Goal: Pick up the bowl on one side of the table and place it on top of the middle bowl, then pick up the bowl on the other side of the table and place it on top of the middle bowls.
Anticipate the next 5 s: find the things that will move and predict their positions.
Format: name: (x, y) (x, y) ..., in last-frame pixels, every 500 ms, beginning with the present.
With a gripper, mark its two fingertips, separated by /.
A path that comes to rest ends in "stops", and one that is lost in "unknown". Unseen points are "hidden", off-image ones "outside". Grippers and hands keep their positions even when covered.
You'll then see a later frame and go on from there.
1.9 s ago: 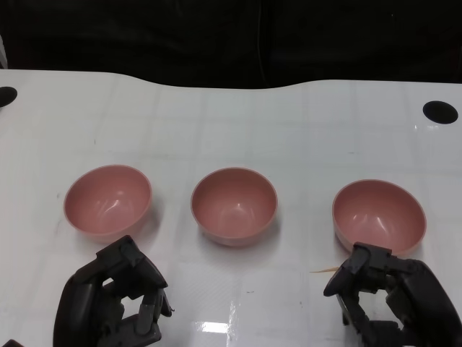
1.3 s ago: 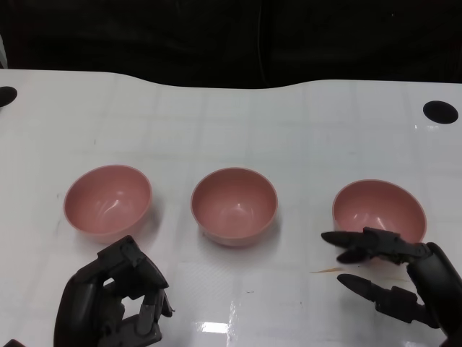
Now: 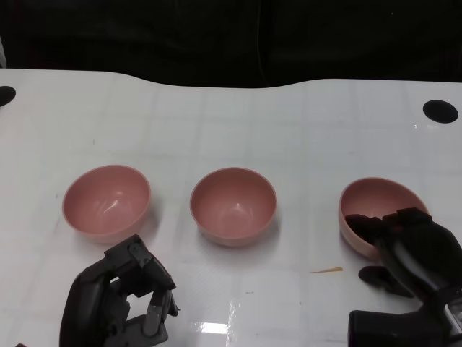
pink bowl: (384, 218) (357, 193) (305, 172) (262, 171) (240, 187) (232, 201) (239, 202) stops
left gripper: (165, 288)/(175, 286) (167, 288)/(177, 287) (170, 289)/(179, 287) (173, 289)/(181, 287) (178, 288)/(185, 288) (185, 278)/(187, 290) (186, 277)/(185, 290) (182, 275)/(184, 288) (179, 274)/(181, 271) (177, 275)/(177, 234) (174, 275)/(173, 196)
right gripper: (359, 273)/(345, 218) (337, 240)/(333, 203) (296, 221)/(293, 186) (263, 222)/(253, 189) (245, 235)/(227, 207) (236, 251)/(205, 208) (242, 258)/(203, 185) (262, 261)/(230, 177) (284, 265)/(256, 188) (309, 273)/(284, 228) (333, 280)/(311, 269)

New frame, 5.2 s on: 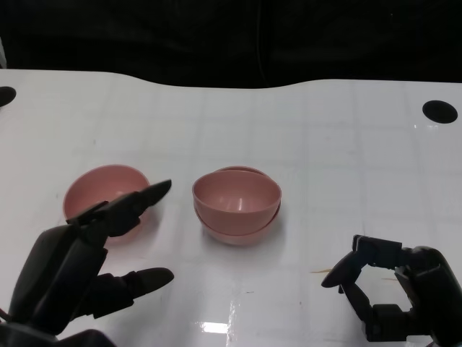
pink bowl: (108, 203) (108, 203) (108, 203) (111, 185) (115, 168) (141, 151) (202, 138) (225, 169) (232, 190) stops
left gripper: (173, 275)/(171, 181) (138, 244)/(143, 153) (130, 251)/(123, 195) (135, 233)/(129, 188) (140, 216)/(135, 180) (160, 202)/(157, 171) (202, 193)/(202, 159) (214, 216)/(224, 184) (211, 237)/(243, 169) (211, 254)/(238, 168) (214, 273)/(214, 199)
right gripper: (343, 283)/(322, 285) (352, 285)/(338, 287) (353, 286)/(339, 289) (352, 288)/(338, 291) (351, 290)/(338, 292) (350, 291)/(336, 293) (349, 292)/(334, 295) (348, 293)/(333, 296) (347, 294)/(332, 297) stops

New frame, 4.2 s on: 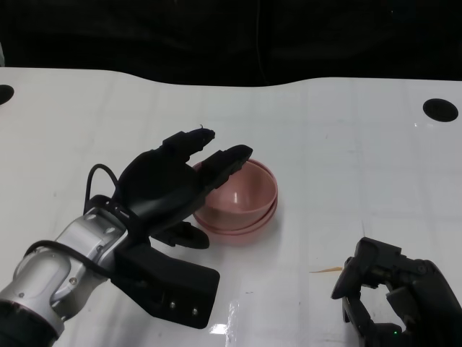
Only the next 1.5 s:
left gripper: (209, 242)/(252, 150) (212, 262)/(228, 181) (215, 281)/(204, 212) (180, 280)/(182, 256)

